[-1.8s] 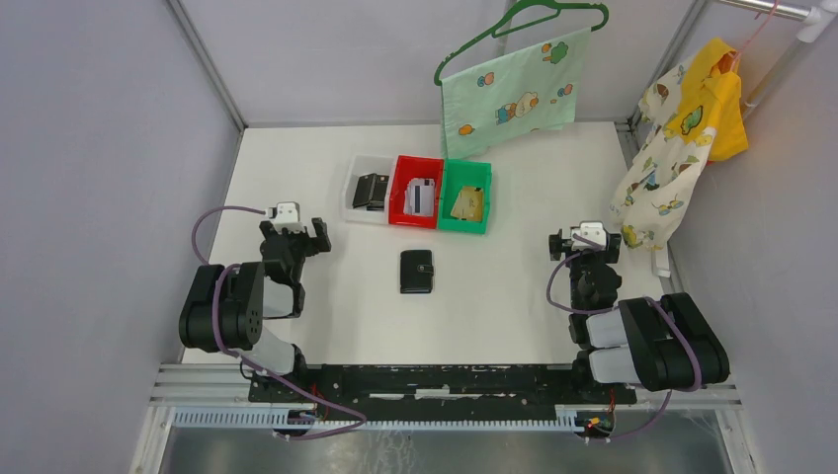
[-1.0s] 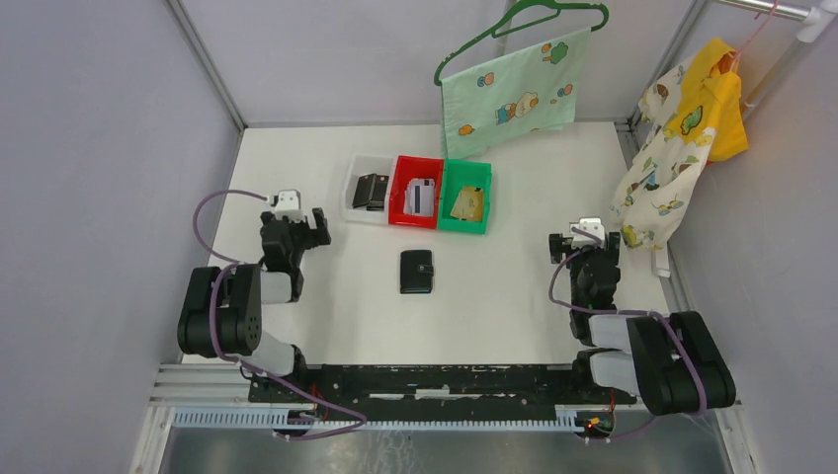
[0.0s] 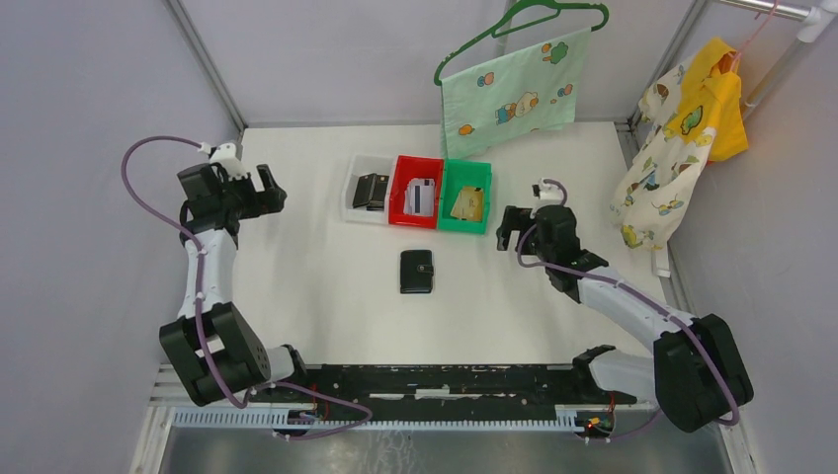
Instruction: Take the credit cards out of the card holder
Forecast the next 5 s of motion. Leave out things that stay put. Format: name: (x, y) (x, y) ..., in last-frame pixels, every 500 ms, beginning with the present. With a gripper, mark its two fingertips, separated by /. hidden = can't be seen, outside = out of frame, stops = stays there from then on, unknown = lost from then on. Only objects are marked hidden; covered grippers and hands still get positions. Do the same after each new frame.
black card holder: (416, 271) (415, 271) (414, 270) (414, 270) (410, 268) (410, 268) (400, 264) (387, 247) (378, 250) (373, 253) (371, 258)
robot's left gripper: (251, 198)/(284, 193) (308, 224)/(338, 232) (321, 239)/(349, 251) (322, 243)/(350, 257) (325, 246)/(351, 261) (327, 247)/(352, 262) (336, 242)/(359, 260) (351, 236)/(368, 255) (360, 243)/(370, 256) (364, 249)/(367, 253) (363, 253)/(365, 257)
robot's right gripper: (498, 231)/(533, 232) (432, 276)/(463, 262) (417, 288)/(444, 274) (408, 280)/(434, 270) (407, 268)/(431, 262) (417, 264)/(421, 263) (410, 267)/(410, 267) (397, 242)/(397, 242) (388, 244)/(388, 244) (377, 251)/(387, 240) (380, 224)/(402, 197)

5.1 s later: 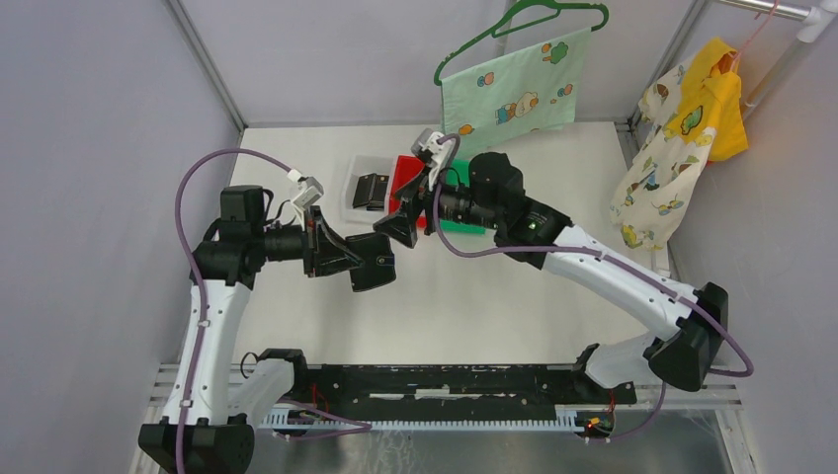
black card holder: (371, 261) (369, 266) (368, 269) (373, 250) (371, 243) (369, 241) (371, 240) (360, 223) stops
robot's left gripper: (363, 256)/(364, 261) (361, 261)/(362, 267) (360, 266)/(362, 274) (360, 256)/(366, 270) (362, 242)/(366, 250) (361, 241)/(368, 249) (366, 247)/(366, 247) (354, 225)/(354, 225) stops
robot's right gripper: (374, 226)/(392, 198) (374, 258)/(380, 234) (373, 253)/(373, 253) (384, 228)/(385, 227) (381, 225)/(382, 223) (379, 224)/(381, 222) (381, 224)/(393, 211) (379, 221)/(407, 208) (360, 224)/(383, 215) (356, 220)/(376, 214) (360, 215)/(366, 214)

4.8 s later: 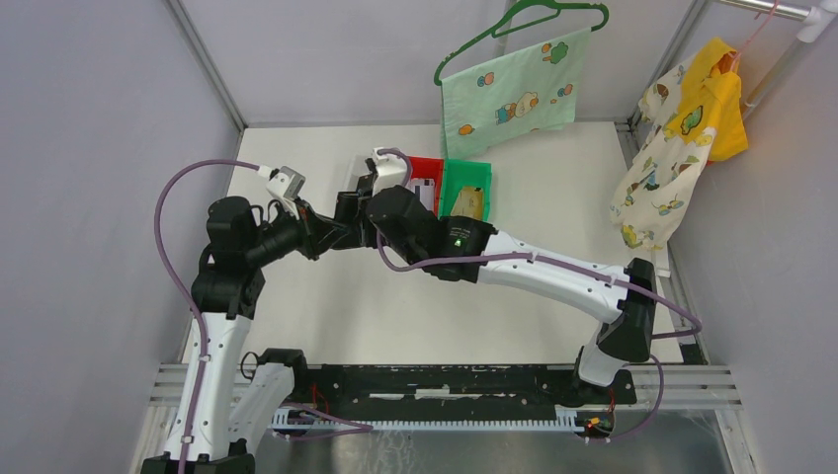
black card holder: (354, 220) (355, 222) (357, 225) (361, 227) (368, 237) (377, 260) (378, 281) (391, 261) (378, 258) (358, 265) (350, 263)
robot's left gripper: (348, 226)/(348, 226) (347, 225)/(347, 226) (351, 230)/(352, 230) (353, 230)/(353, 231) (362, 242)/(362, 242) (363, 248)/(363, 250) (354, 234)/(367, 259) (350, 244)/(365, 271) (354, 244)/(369, 276) (358, 239)/(373, 268) (365, 245)/(368, 248)
robot's right gripper: (358, 216)/(368, 214) (363, 214)/(363, 214) (373, 221)/(373, 221) (402, 232)/(404, 232) (392, 239)/(413, 222) (397, 246)/(398, 245) (404, 243)/(404, 243) (392, 240)/(392, 240) (375, 225)/(375, 225) (356, 227)/(356, 227) (354, 231)/(354, 231)

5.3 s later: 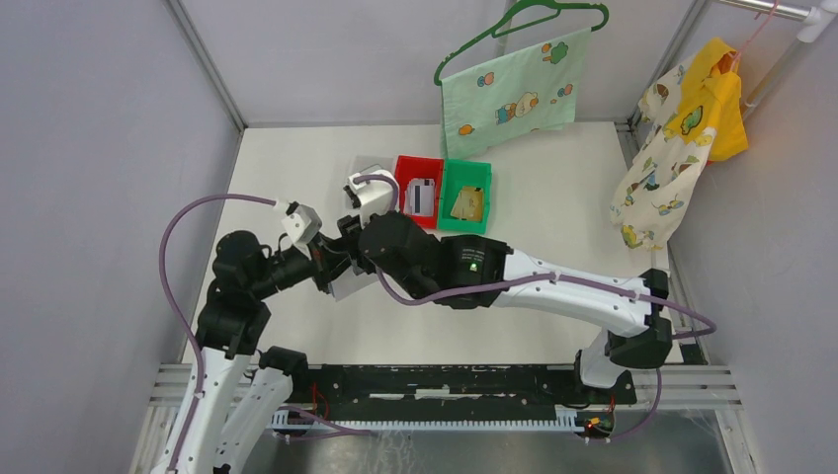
black card holder: (351, 264) (362, 245) (363, 240) (364, 241) (364, 242) (366, 247) (368, 252) (375, 256) (377, 258) (369, 254) (370, 243)
robot's left gripper: (365, 249)/(365, 249) (375, 234)/(375, 234) (374, 223)/(374, 223) (375, 227)/(375, 227) (376, 228)/(376, 228) (376, 229)/(376, 229) (372, 221)/(375, 229) (355, 231)/(365, 264) (345, 245)/(357, 276) (347, 239)/(356, 257) (362, 238)/(362, 238)
robot's right gripper: (348, 237)/(372, 225) (425, 260)/(447, 234) (406, 277)/(419, 249) (396, 267)/(407, 238) (386, 263)/(394, 235) (379, 254)/(382, 234) (379, 249)/(379, 249) (390, 236)/(390, 236) (383, 242)/(383, 242) (379, 247)/(379, 247) (379, 258)/(380, 239)

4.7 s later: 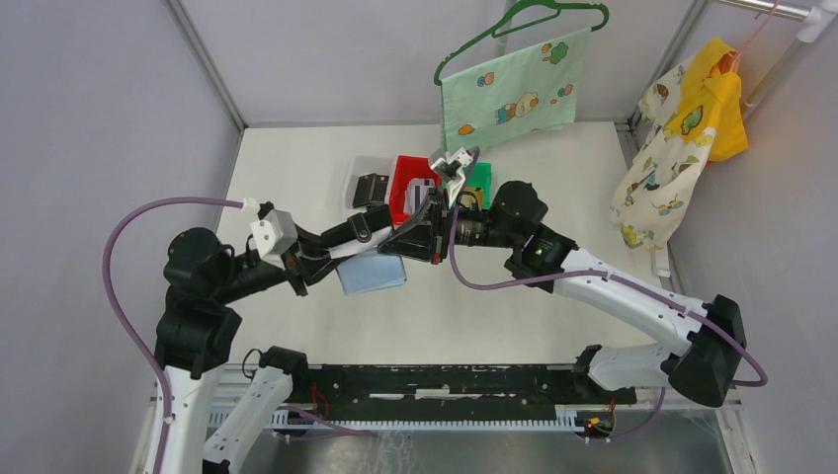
black card holder: (367, 250) (372, 239) (375, 234) (371, 226) (372, 229) (374, 233) (378, 239) (390, 236) stops
robot's left gripper: (356, 244)/(357, 247) (365, 231)/(365, 231) (367, 223)/(367, 223) (366, 219)/(366, 219) (367, 222)/(367, 222) (370, 231)/(370, 231) (368, 227)/(373, 236) (351, 227)/(364, 250) (364, 252)/(365, 255) (368, 236)/(374, 247) (354, 226)/(369, 242)
robot's right gripper: (378, 247)/(378, 246) (391, 268)/(392, 247) (407, 276)/(407, 263) (402, 258)/(402, 253) (393, 249)/(395, 236) (390, 235)/(393, 217) (386, 229)/(386, 229) (400, 226)/(400, 226) (395, 231)/(395, 231) stops

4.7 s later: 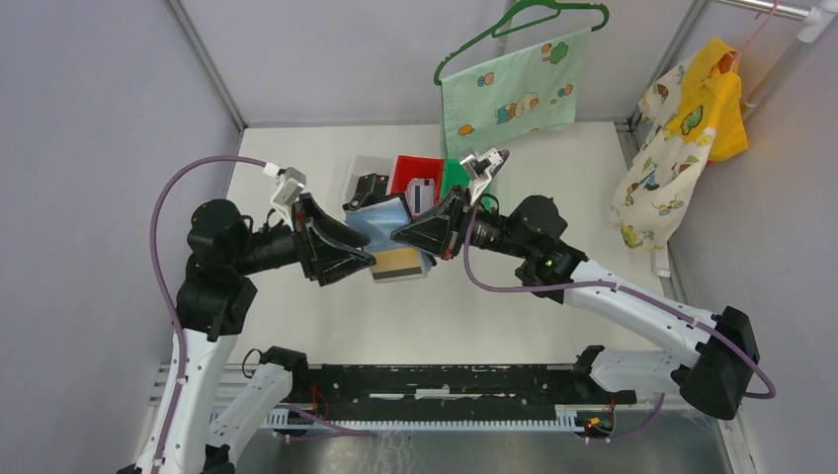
black card holder: (390, 240) (385, 242) (380, 244) (381, 249) (381, 272) (378, 281) (373, 287) (373, 281) (373, 274) (375, 270) (378, 267)
robot's left gripper: (369, 237)/(376, 254) (353, 226)/(368, 241) (371, 248)/(371, 248) (374, 254)/(374, 254) (372, 275)/(372, 275) (368, 285)/(368, 285) (365, 292)/(365, 292) (362, 297)/(362, 297) (357, 262)/(366, 302) (357, 235)/(369, 274) (364, 251)/(365, 292)
robot's right gripper: (391, 233)/(391, 233) (391, 235)/(391, 235) (387, 242)/(388, 232) (378, 243)/(383, 207) (384, 254)/(386, 208) (373, 264)/(371, 218) (367, 293)/(363, 253) (364, 284)/(363, 274) (377, 263)/(377, 263) (386, 255)/(386, 255) (392, 248)/(392, 248)

